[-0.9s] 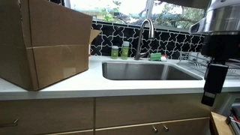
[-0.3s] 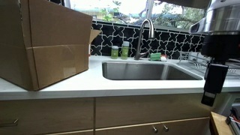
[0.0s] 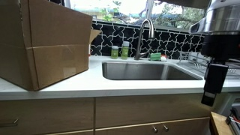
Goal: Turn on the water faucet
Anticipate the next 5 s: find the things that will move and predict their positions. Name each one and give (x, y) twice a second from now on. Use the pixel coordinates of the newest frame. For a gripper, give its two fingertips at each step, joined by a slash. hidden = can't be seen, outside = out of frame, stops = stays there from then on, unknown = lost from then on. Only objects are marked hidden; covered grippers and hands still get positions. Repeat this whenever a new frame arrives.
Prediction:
gripper: (207, 92)/(206, 104) (207, 91)/(205, 103) (202, 75)/(195, 79) (206, 64)/(198, 63) (205, 61)/(196, 59) (198, 49)/(190, 49) (195, 47)/(187, 47) (192, 45)/(183, 45) (177, 45)/(169, 44) (166, 48)/(159, 46) (163, 49)/(157, 47)

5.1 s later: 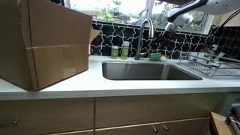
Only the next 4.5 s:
gripper: (162, 50)/(155, 48) (157, 50)/(151, 47) (156, 51)/(150, 49) (157, 51)/(151, 49) (158, 51)/(152, 49) (160, 48)/(154, 46) (169, 49)/(164, 46) (175, 49)/(172, 45) (182, 48)/(179, 42) (186, 46)/(181, 39)

